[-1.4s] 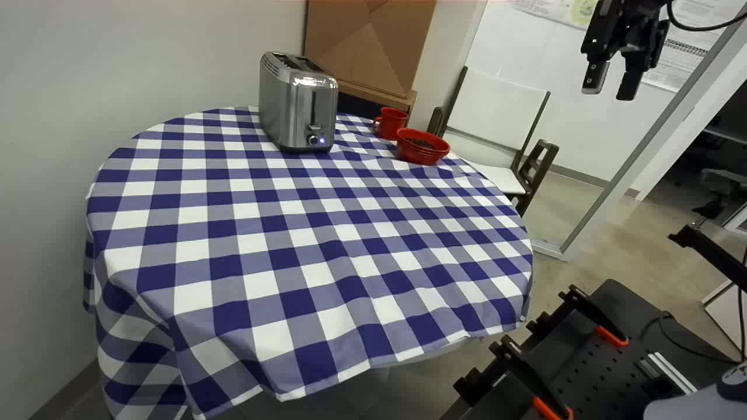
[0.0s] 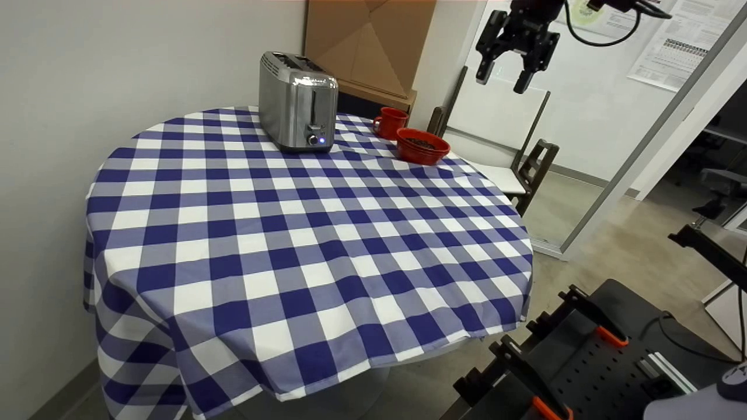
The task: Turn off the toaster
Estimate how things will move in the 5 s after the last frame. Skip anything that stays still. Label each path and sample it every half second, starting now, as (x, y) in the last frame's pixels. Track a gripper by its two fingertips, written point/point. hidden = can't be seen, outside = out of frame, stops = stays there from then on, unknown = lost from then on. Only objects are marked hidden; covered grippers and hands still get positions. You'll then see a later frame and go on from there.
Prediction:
toaster lever: (314, 128) (314, 128) (314, 128) (314, 128) (314, 128) (314, 128) (314, 128) (314, 128) (313, 128) (314, 120) (315, 107)
gripper: (517, 93)/(482, 85) (458, 99)/(425, 95) (417, 113)/(384, 111) (393, 122)/(363, 125) (375, 124)/(345, 127) (370, 130)/(340, 133) (367, 137)/(337, 140) (361, 142)/(332, 144) (354, 141)/(324, 142) (355, 143)/(326, 144) (367, 156)/(335, 156)

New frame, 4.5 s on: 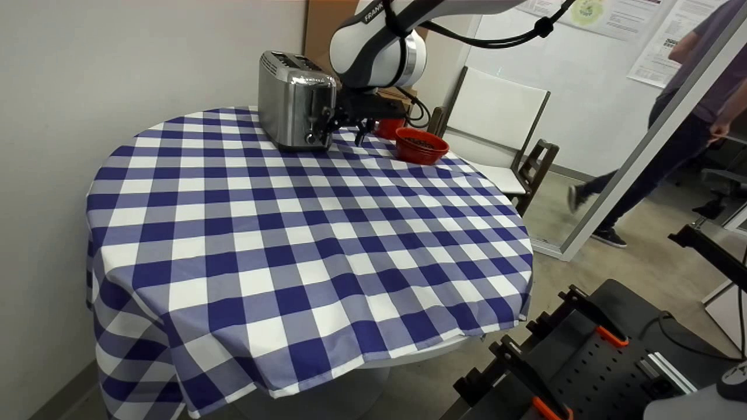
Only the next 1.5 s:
toaster lever: (314, 119) (315, 106) stops
gripper: (356, 144)/(327, 145) (368, 156)/(335, 155) (373, 139)/(338, 135) (374, 139)/(336, 137)

